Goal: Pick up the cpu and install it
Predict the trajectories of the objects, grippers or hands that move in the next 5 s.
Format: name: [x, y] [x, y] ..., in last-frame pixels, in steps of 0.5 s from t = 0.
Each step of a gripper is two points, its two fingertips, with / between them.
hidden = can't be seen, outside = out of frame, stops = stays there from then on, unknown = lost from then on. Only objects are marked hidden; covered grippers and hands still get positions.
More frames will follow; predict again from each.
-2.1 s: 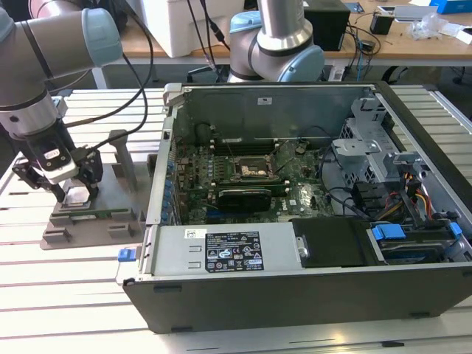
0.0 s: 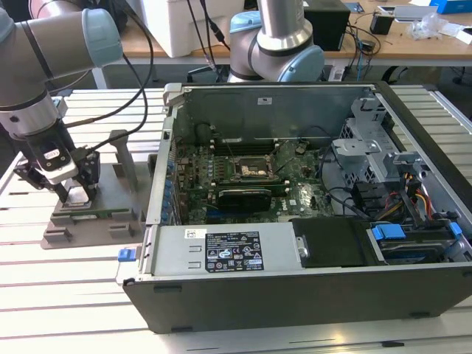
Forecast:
silver square CPU: [77, 196] [76, 194] [75, 192] [74, 190] [73, 187] [71, 184] [69, 181] [67, 178] [64, 174] [62, 170] [58, 165]
gripper: [90, 196]/[66, 199] [89, 194]/[65, 197] [88, 192]/[64, 195] [87, 190]/[63, 192] [86, 187]/[61, 190] [84, 184]/[59, 187] [83, 181]/[57, 184] [81, 177]/[55, 180] [79, 173]/[53, 176] [77, 169]/[50, 172] [74, 164]/[47, 167]

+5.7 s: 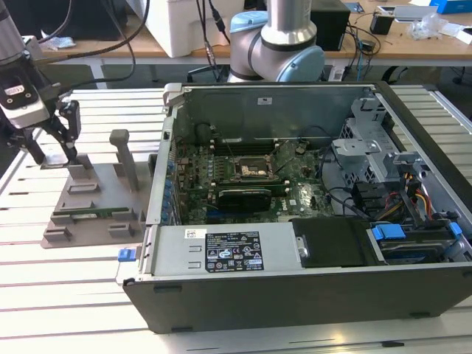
silver square CPU: [55, 158] [52, 153] [49, 148] [46, 143] [44, 138] [39, 131] [36, 126] [33, 120] [29, 114] [25, 107] [21, 101]
gripper: [71, 159]/[44, 161] [69, 154]/[41, 157] [66, 148]/[38, 151] [63, 142]/[34, 145] [61, 138]/[32, 141] [58, 132]/[28, 135] [55, 126]/[24, 128] [52, 120]/[21, 123] [49, 114]/[17, 117] [45, 107]/[13, 110] [41, 99]/[8, 102]

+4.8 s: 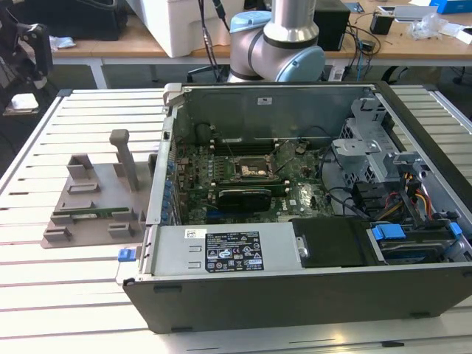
silver square CPU: [23, 103] [19, 97] [17, 91] [17, 85] [18, 79] [18, 74] [23, 69] [43, 70] [64, 70] [85, 71] [105, 71]
gripper: [43, 102]/[10, 105] [40, 96]/[7, 99] [37, 90]/[3, 93] [31, 78]/outside [27, 71]/outside [29, 70]/outside [44, 71]/[9, 73] [63, 72]/[28, 74] [88, 72]/[54, 75] [108, 72]/[74, 74] [125, 72]/[91, 74]

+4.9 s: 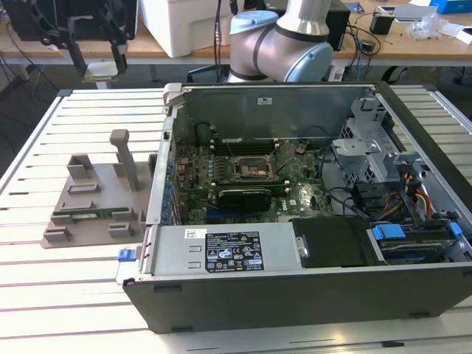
silver square CPU: [102, 71] [117, 72] [131, 72] [141, 73] [154, 73] [168, 75] [178, 77] [186, 83] [193, 89] [198, 96] [202, 102]
gripper: [120, 72]/[86, 74] [137, 73]/[103, 75] [150, 74]/[117, 76] [162, 74]/[129, 76] [173, 75]/[140, 77] [184, 75]/[152, 77] [195, 79]/[164, 81] [204, 84]/[173, 86] [209, 90]/[179, 92] [213, 95]/[183, 97] [217, 102]/[188, 104]

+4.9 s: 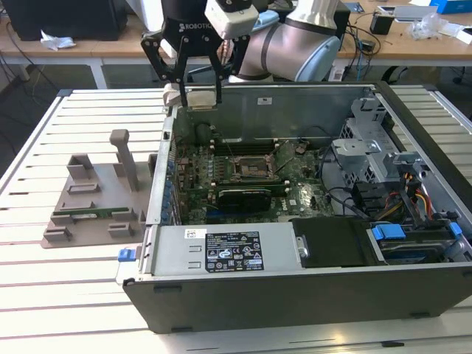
silver square CPU: [201, 100] [206, 107] [211, 113] [217, 117] [223, 121] [229, 124] [242, 130] [252, 139] [255, 144] stops
gripper: [216, 100]/[187, 102] [219, 107]/[191, 110] [226, 113]/[198, 116] [231, 118]/[204, 120] [237, 121]/[210, 124] [242, 124]/[217, 126] [249, 128]/[225, 130] [263, 137]/[240, 139] [265, 145]/[243, 147] stops

